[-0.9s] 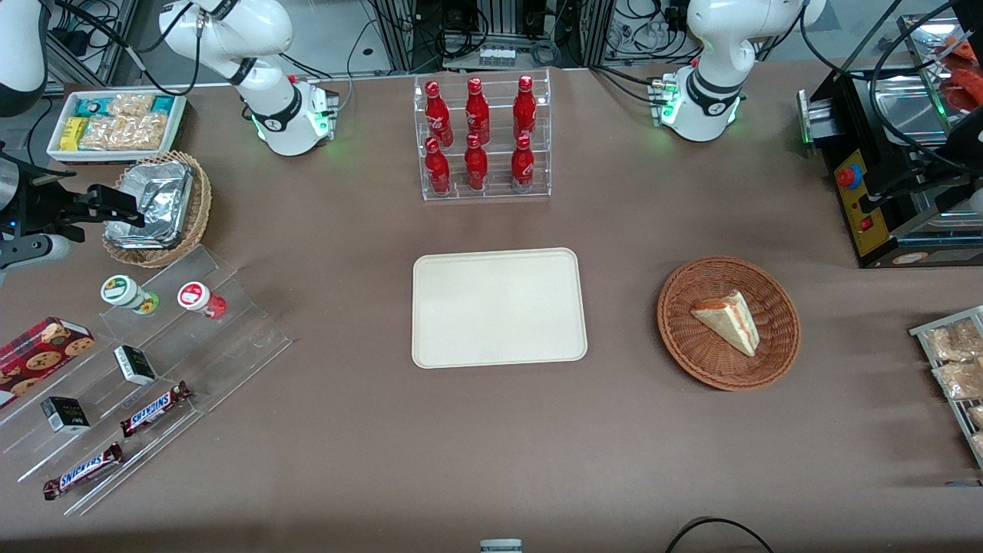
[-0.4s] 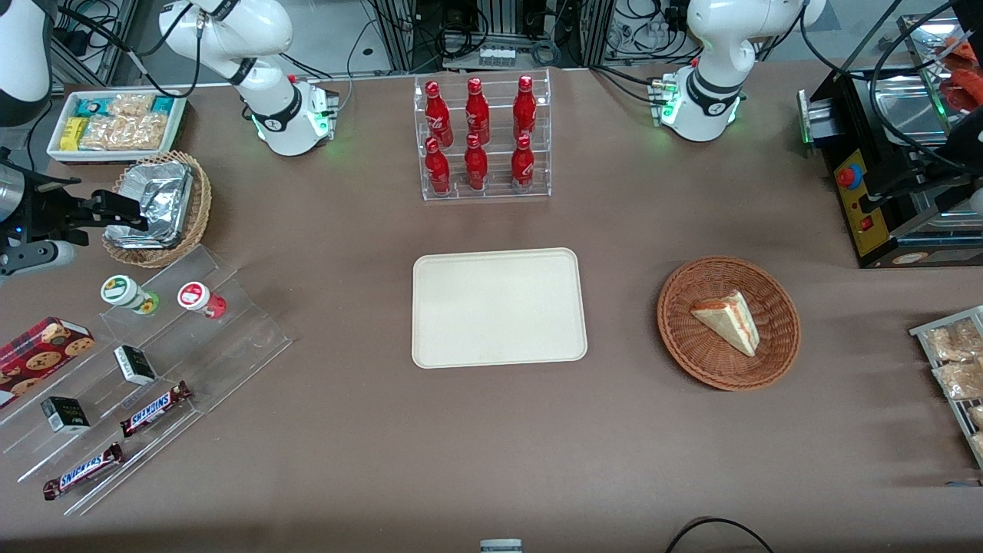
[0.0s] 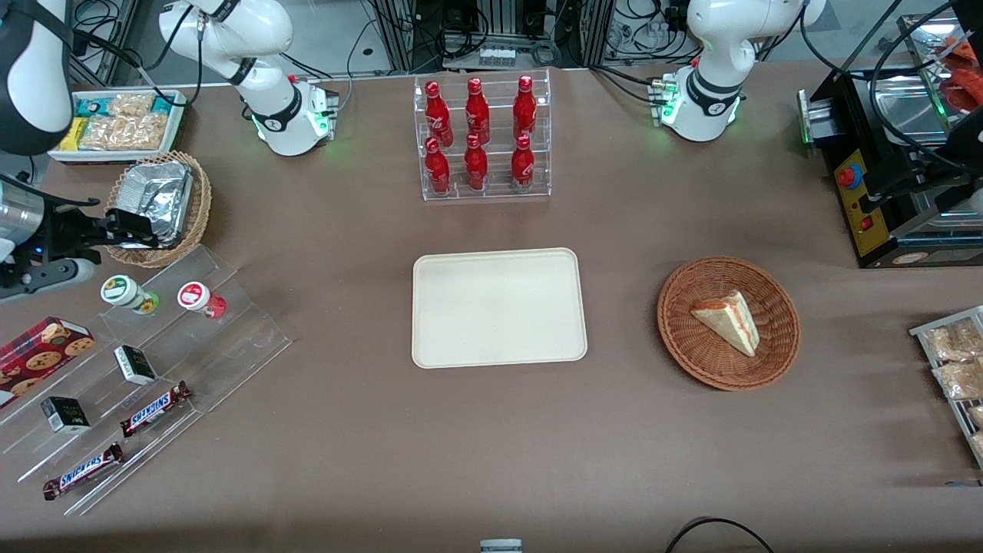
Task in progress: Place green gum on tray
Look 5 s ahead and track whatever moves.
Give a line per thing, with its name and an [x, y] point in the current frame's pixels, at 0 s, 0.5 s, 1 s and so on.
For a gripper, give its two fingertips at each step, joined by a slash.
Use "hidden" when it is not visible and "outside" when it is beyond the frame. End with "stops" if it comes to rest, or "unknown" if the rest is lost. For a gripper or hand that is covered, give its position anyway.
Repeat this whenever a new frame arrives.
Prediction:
green gum bottle with white lid: [129, 293] [129, 293] [129, 293] [129, 293] [129, 294] [131, 294] [175, 292] [261, 287] hidden hidden hidden
gripper: [101, 257]/[154, 242] [90, 289]/[136, 261] [82, 301]/[126, 271] [93, 307]/[134, 277] [110, 303]/[143, 279] [110, 303]/[135, 284] [143, 300]/[169, 280] [247, 290]/[273, 273] [352, 276]/[378, 264] [433, 275]/[460, 268] [477, 272]/[502, 268]

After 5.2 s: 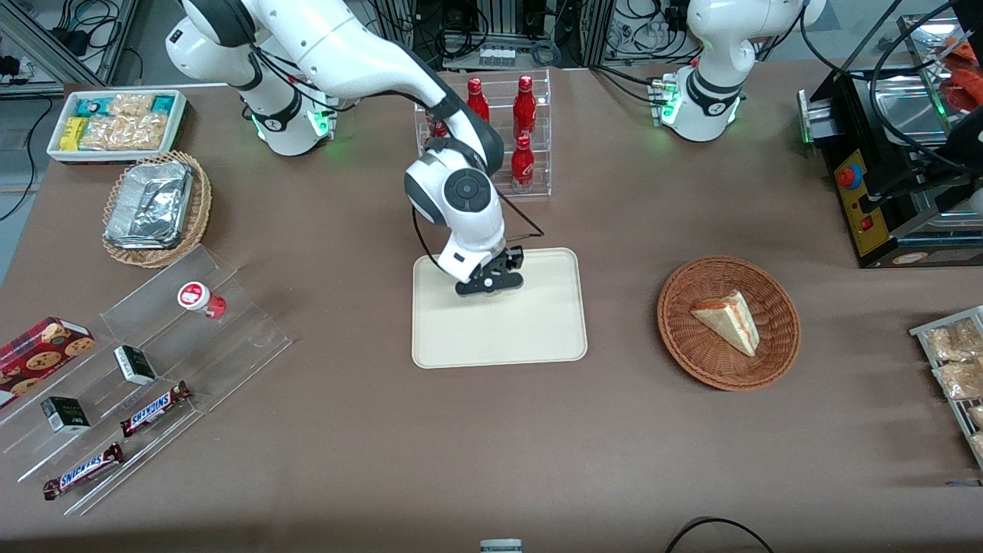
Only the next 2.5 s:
gripper: [481, 278]/[506, 274] [487, 292]/[512, 289] [481, 295]/[520, 289] [477, 295]/[517, 288] [451, 277]/[495, 267] [361, 296]/[409, 283]

